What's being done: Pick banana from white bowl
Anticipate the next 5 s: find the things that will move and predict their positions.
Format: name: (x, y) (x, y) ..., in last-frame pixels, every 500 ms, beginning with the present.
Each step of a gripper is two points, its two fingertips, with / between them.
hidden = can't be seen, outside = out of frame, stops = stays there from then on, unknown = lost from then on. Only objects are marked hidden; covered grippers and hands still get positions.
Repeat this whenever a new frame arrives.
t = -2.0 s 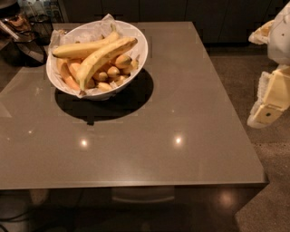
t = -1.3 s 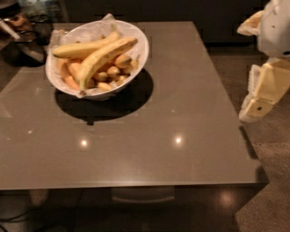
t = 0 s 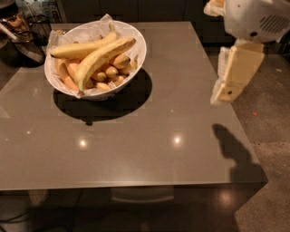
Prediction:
robot gripper: (214, 102)/(205, 10) (189, 83)/(180, 3) (182, 76)/(173, 0) (170, 69)/(161, 0) (149, 62)/(137, 0) (147, 60)/(135, 0) (140, 58)/(127, 0) (126, 55)/(114, 5) (118, 55)/(108, 18) (111, 56)/(101, 27) (107, 58)/(98, 28)

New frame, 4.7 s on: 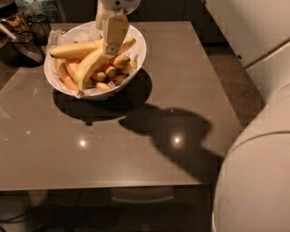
robot gripper: (108, 57)/(99, 27) (107, 59)/(97, 29) (109, 61)/(99, 29) (112, 62)/(102, 29) (115, 63)/(104, 29) (112, 62)/(102, 30) (109, 62)/(100, 31) (107, 65)/(99, 35) (107, 68)/(99, 39) (108, 72)/(100, 42) (108, 70)/(100, 41)

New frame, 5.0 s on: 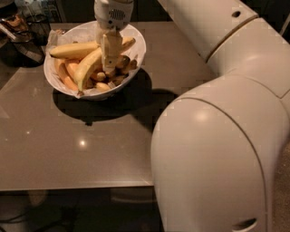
robot gripper: (108, 70)/(100, 41) (109, 71)/(101, 41) (110, 72)/(103, 42) (112, 73)/(105, 42) (114, 73)/(107, 41) (116, 72)/(109, 39) (119, 71)/(111, 38) (120, 71)/(112, 38) (121, 72)/(113, 36) (123, 72)/(113, 31) (124, 73)/(114, 30)

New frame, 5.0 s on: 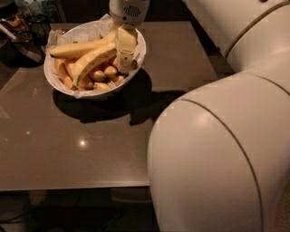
curved yellow banana: (99, 57) (99, 57) (99, 57) (99, 57) (99, 57) (97, 59) (96, 62) stops
robot gripper: (124, 73)/(114, 30) (121, 70)/(114, 29) (117, 70)/(113, 31) (114, 71)/(112, 35) (112, 65)/(111, 38) (111, 63)/(110, 40) (110, 61)/(110, 43) stops

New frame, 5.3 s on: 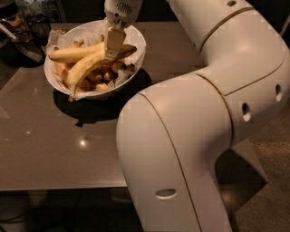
robot gripper: (109, 60)/(109, 44) (109, 60)/(109, 44) (109, 60)/(109, 44) (111, 63)/(109, 38) (110, 63)/(108, 31) (108, 63)/(107, 27) (106, 62)/(107, 29) (108, 63)/(108, 26) (111, 62)/(111, 25) (114, 61)/(114, 24) (115, 60)/(114, 28)

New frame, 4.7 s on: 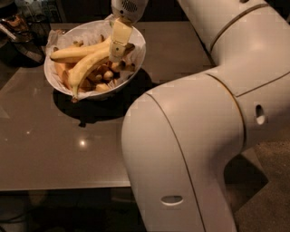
robot gripper: (114, 61)/(114, 24) (115, 60)/(113, 29) (115, 59)/(114, 34) (116, 57)/(115, 39) (116, 55)/(115, 41) (117, 56)/(116, 42) (117, 56)/(116, 42) (116, 56)/(115, 40) (115, 58)/(114, 36) (114, 58)/(113, 34) (114, 58)/(113, 34)

